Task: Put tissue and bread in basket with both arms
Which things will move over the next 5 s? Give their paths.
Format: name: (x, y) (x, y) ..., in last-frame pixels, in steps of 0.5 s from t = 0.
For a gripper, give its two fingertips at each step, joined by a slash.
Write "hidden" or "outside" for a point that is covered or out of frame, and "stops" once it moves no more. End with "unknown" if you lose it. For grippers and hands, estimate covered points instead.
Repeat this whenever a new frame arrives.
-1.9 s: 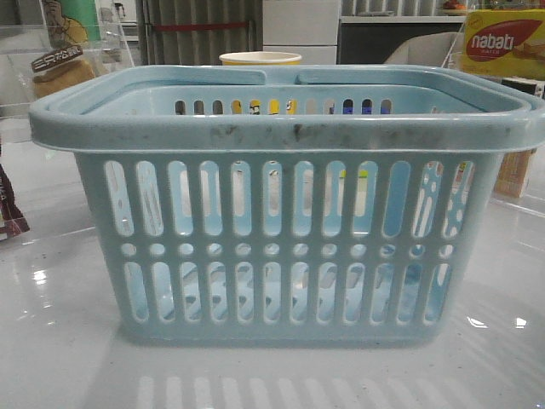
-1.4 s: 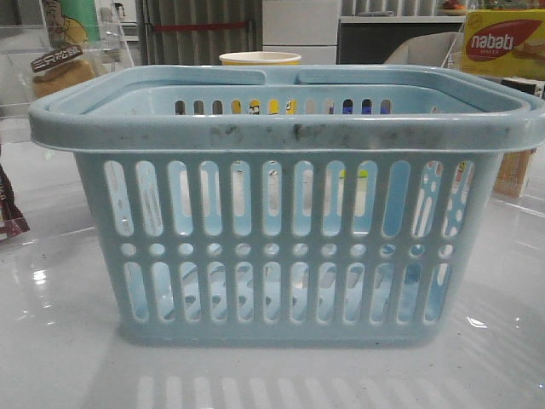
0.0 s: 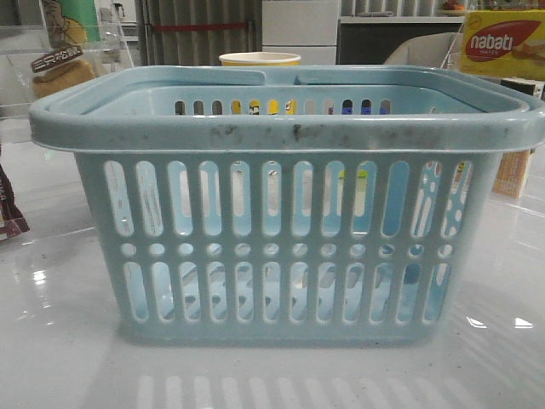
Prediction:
bagged bread: (63, 72) (63, 72) (63, 72) (63, 72) (63, 72) (63, 72) (63, 72) (63, 72) (63, 72) (63, 72) (72, 57)
black tissue pack: hidden hidden hidden (366, 245) (373, 270) (375, 279) stops
left gripper: outside outside outside outside outside outside outside (15, 38)/(0, 43) (68, 72)/(0, 78) (87, 84)/(16, 101) (81, 57)/(33, 71)

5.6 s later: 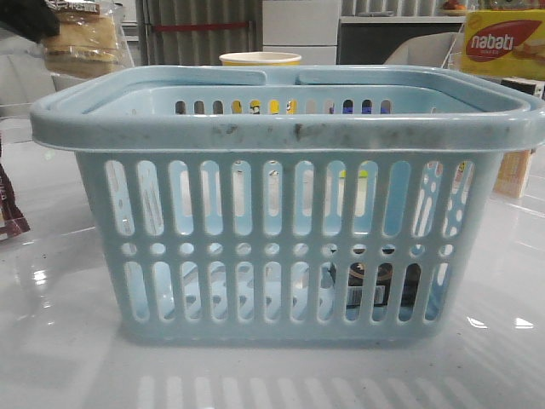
bagged bread: (82, 39) (73, 19) hidden (231, 96) (250, 232) (254, 259) stops
left gripper: (75, 26)/(53, 36) (55, 0)/(27, 4) outside outside outside outside outside outside outside outside outside

